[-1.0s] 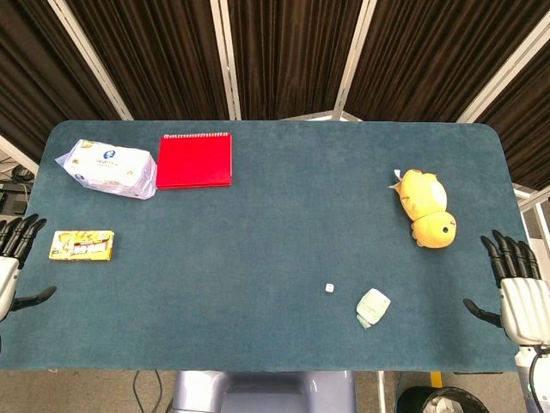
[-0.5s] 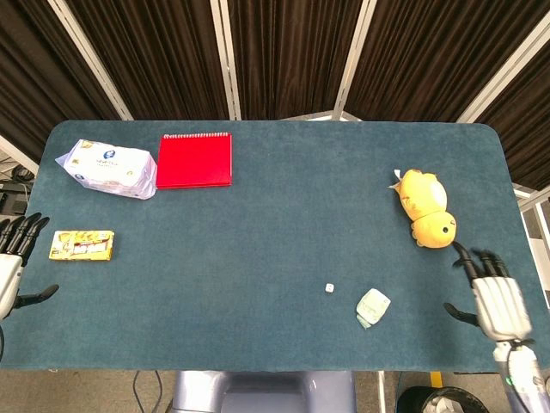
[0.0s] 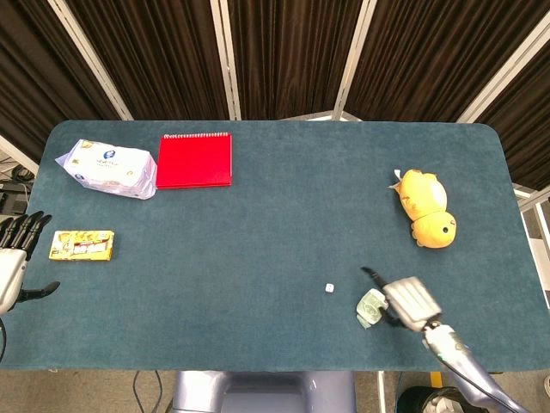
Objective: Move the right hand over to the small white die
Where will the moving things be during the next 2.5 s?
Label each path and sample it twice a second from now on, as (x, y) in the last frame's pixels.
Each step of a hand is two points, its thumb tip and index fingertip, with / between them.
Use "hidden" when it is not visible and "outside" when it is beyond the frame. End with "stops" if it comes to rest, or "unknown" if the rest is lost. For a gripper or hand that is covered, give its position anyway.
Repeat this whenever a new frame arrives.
right robot hand: (381, 310)/(363, 268) (349, 319)/(327, 283) (348, 322)/(325, 287) (352, 323)/(328, 288) (352, 326)/(328, 290) (350, 334)/(325, 299)

